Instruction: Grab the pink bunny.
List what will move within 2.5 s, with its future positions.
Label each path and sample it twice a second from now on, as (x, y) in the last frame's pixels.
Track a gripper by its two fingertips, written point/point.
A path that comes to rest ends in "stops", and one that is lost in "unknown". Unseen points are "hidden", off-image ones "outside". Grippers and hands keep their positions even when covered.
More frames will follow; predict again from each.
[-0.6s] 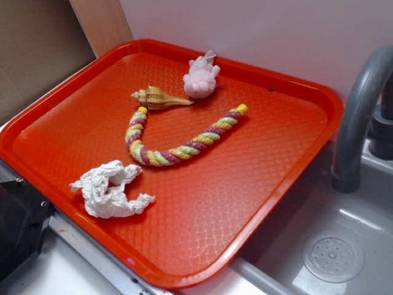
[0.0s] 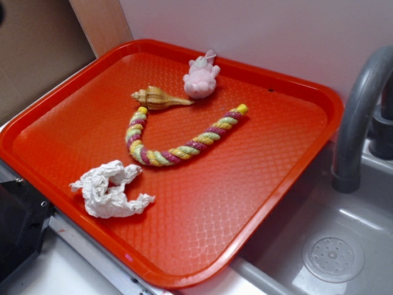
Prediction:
pink plush bunny: (201, 78) (201, 78) (201, 78) (205, 80) (209, 82) (182, 72)
robot's right gripper: outside (66, 16)/(114, 8) (140, 37)/(183, 28) (187, 64)/(227, 58) (206, 71)/(241, 66) (201, 65)/(224, 63)

